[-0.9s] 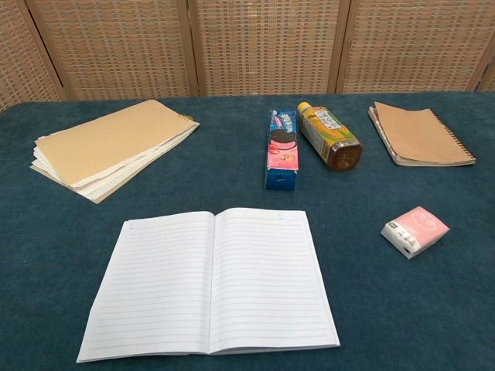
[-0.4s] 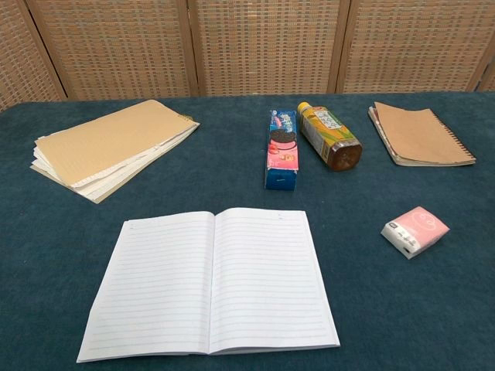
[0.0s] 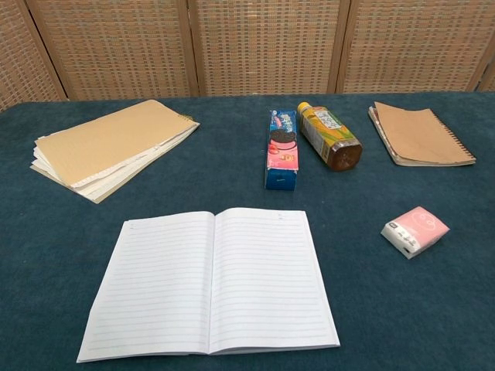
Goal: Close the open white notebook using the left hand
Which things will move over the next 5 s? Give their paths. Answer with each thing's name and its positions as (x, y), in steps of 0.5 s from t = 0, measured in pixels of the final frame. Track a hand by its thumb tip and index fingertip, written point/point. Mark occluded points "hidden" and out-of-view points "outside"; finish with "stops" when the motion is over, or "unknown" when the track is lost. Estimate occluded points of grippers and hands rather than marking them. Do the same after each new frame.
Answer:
white lined notebook with yellow spine: (212, 280) (212, 280) (212, 280) (212, 280) (212, 280) (212, 280) (212, 280) (213, 271) (217, 263) (230, 256) (256, 264)
left robot hand: outside outside (9, 312)/(66, 195) (52, 343)/(117, 232) (90, 351)/(154, 247) (104, 362)/(169, 263) (110, 364)/(172, 268) (111, 332)/(167, 250) (126, 303)/(186, 221) (159, 281)/(221, 180) (207, 259)/(265, 154)

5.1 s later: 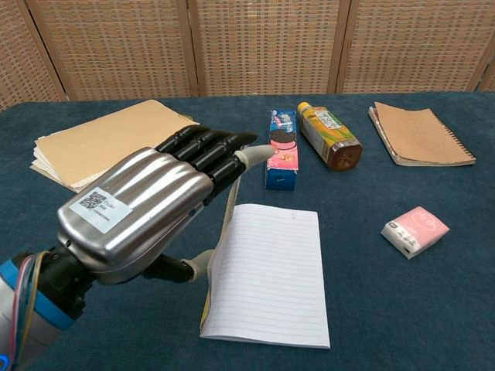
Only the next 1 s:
white lined notebook with yellow spine: (261, 266) (267, 272) (268, 273)
left robot hand: (217, 254)/(274, 150) (211, 272)/(269, 159) (166, 268)/(221, 155)

